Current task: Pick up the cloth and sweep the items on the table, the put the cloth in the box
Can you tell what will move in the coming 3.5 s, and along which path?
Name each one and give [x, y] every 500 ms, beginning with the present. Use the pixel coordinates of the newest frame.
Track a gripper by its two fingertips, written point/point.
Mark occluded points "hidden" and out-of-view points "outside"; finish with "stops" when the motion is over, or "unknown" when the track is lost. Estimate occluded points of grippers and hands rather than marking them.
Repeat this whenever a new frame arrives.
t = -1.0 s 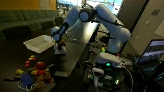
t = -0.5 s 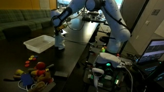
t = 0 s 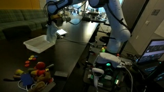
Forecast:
white cloth: [52, 33] [43, 33] [43, 38] [44, 44] stops
gripper: [53, 26]/[53, 26] [44, 24]/[44, 24] [47, 30]/[45, 30] [49, 28]/[43, 30] [48, 25]/[41, 27] [52, 18]/[47, 20] [60, 15]/[56, 16] [68, 17]/[66, 18]

